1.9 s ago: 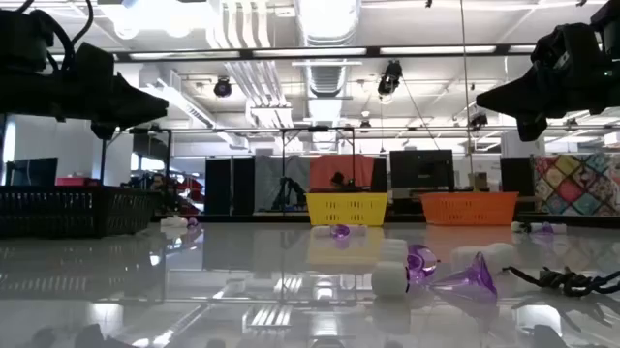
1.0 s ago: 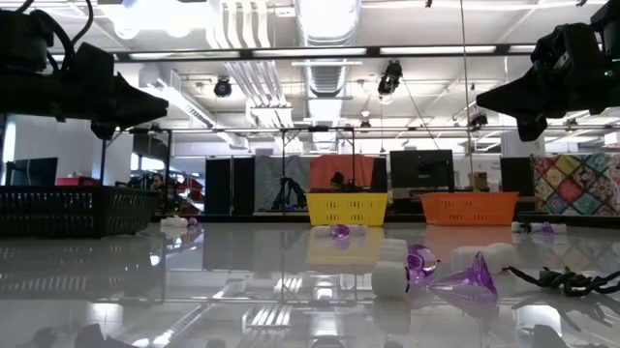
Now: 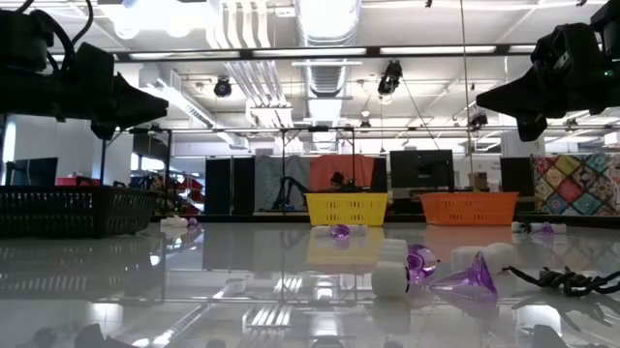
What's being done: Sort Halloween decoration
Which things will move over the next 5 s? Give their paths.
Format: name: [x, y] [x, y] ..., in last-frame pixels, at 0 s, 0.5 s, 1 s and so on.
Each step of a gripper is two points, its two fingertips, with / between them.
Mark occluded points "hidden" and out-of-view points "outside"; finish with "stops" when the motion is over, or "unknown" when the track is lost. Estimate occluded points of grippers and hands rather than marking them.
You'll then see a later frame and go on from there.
robot's left gripper: [166, 112]/[168, 106] [166, 112]/[168, 106] [166, 112]/[168, 106] [166, 112]/[168, 106] [166, 112]/[168, 106] [166, 112]/[168, 106] [166, 109]/[168, 103] [166, 108]/[168, 100] [163, 106]/[167, 97] [165, 93]/[166, 79] [165, 90]/[165, 75]

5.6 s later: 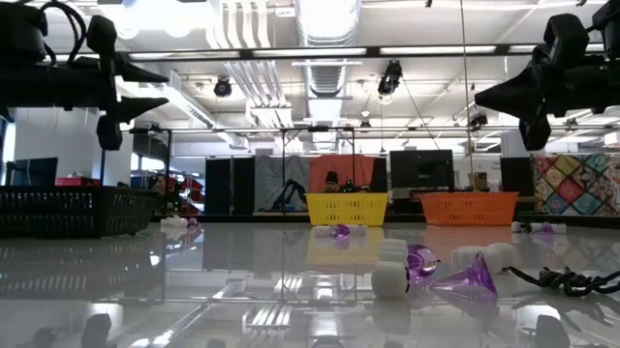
small white skull: [357, 230] [357, 230] [357, 230] [357, 230] [357, 230] [357, 230] [357, 230] [357, 230] [357, 230] [357, 230] [367, 219]
robot's left gripper: [169, 99]/[169, 83] [172, 108]/[172, 91] [172, 110]/[173, 93] [175, 109]/[175, 92] [176, 107]/[175, 89] [175, 96]/[173, 77] [136, 72]/[136, 56] [130, 66]/[129, 50] [126, 71]/[125, 55] [119, 71]/[117, 55] [117, 69]/[116, 54]
robot's right gripper: [474, 116]/[474, 116] [474, 123]/[474, 123] [474, 147]/[474, 147] [480, 171]/[481, 172] [489, 158]/[492, 166] [509, 150]/[514, 159] [477, 156]/[485, 165] [426, 171]/[437, 178] [368, 195]/[378, 200] [356, 222]/[366, 224] [356, 241]/[366, 242]

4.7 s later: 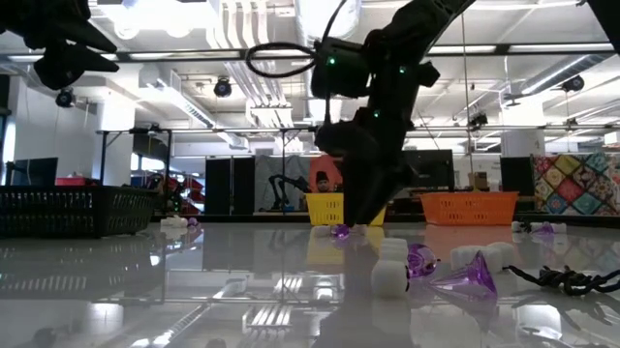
small white skull: [357, 230] [374, 212] [390, 194] [408, 178] [429, 167] [450, 156] [463, 149] hidden hidden hidden hidden
robot's left gripper: [118, 70]/[116, 54] [118, 69]/[116, 54] [117, 70]/[116, 54] [116, 71]/[115, 55] [116, 71]/[115, 56] [116, 71]/[115, 56] [116, 72]/[115, 56] [116, 72]/[115, 55] [117, 78]/[118, 63] [127, 125]/[132, 114] [152, 139]/[160, 133]
robot's right gripper: [351, 231]/[361, 233] [360, 241]/[363, 241] [379, 206]/[379, 206] [407, 171]/[407, 171] [431, 120]/[431, 120] [452, 129]/[452, 129] [471, 166]/[471, 166] [465, 169]/[472, 169] [456, 166]/[468, 167] [445, 158]/[456, 160] [445, 159]/[456, 160]

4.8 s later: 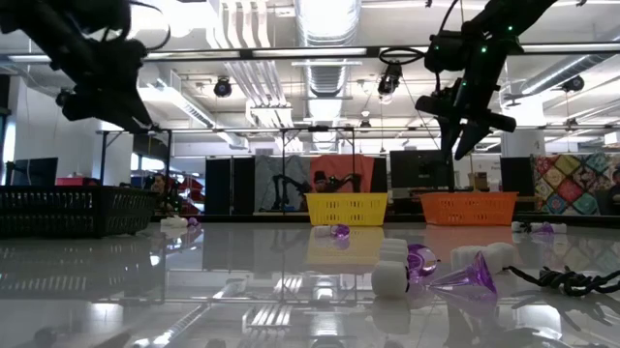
purple plastic funnel: [193, 223] [193, 223] [193, 223] [193, 223] [193, 223] [193, 223] [193, 223] [194, 223] [178, 198] [158, 167] [138, 142]
robot's left gripper: [142, 134]/[150, 127] [172, 147]/[181, 141] [181, 182]/[192, 178] [194, 197]/[205, 196] [185, 211]/[195, 211] [188, 217]/[198, 217] [191, 224]/[195, 224] [192, 224]/[192, 224] [197, 200]/[197, 200] [156, 171]/[156, 171] [121, 141]/[121, 141]

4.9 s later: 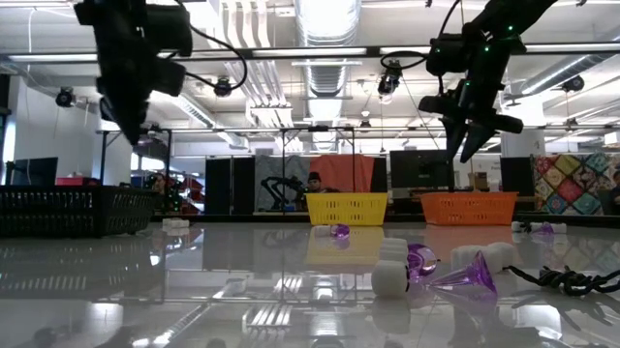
purple plastic funnel: [141, 139] [118, 162] hidden hidden hidden hidden hidden hidden hidden hidden hidden
black twisted cord: [525, 227] [525, 227] [525, 227] [525, 227] [525, 227] [525, 227] [525, 227] [520, 223] [513, 216] [505, 209] [463, 192]
robot's left gripper: [131, 143]/[131, 143] [104, 157]/[104, 157] [93, 184]/[93, 183] [94, 186]/[93, 181] [94, 186]/[93, 180] [111, 174]/[108, 168] stops
robot's right gripper: [452, 161]/[462, 163] [455, 162]/[465, 164] [452, 160]/[461, 163] [445, 154]/[454, 158] [447, 144]/[457, 150] [490, 173]/[503, 175] [507, 191]/[521, 193] [514, 218]/[529, 217] [525, 226]/[532, 226] [507, 213]/[507, 213] [484, 193]/[484, 193]

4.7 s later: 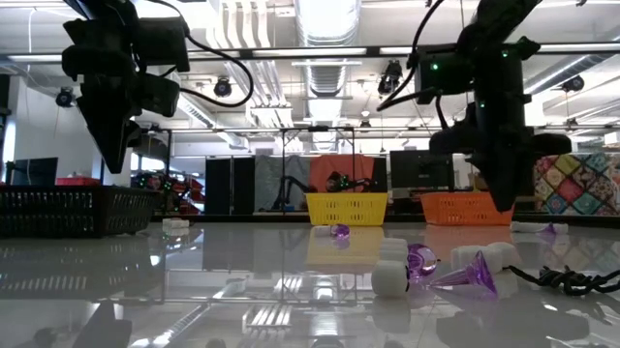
black twisted cord: [504, 208] [442, 185] [380, 161] hidden hidden hidden hidden hidden hidden hidden hidden
robot's left gripper: [114, 171]/[112, 165] [115, 171]/[113, 165] [139, 162]/[138, 155] [154, 148]/[153, 140] [154, 138]/[153, 131] [149, 138]/[148, 130] [150, 137]/[148, 129] [151, 136]/[148, 129] [135, 134]/[131, 126] stops
robot's right gripper: [507, 212]/[507, 212] [444, 175]/[444, 175] [373, 158]/[373, 158] [349, 179]/[349, 179] [356, 188]/[357, 188] [378, 164]/[388, 166] [404, 133]/[416, 136] [367, 143]/[378, 148] [352, 150]/[364, 156] [334, 204]/[346, 206] [340, 231]/[351, 233]

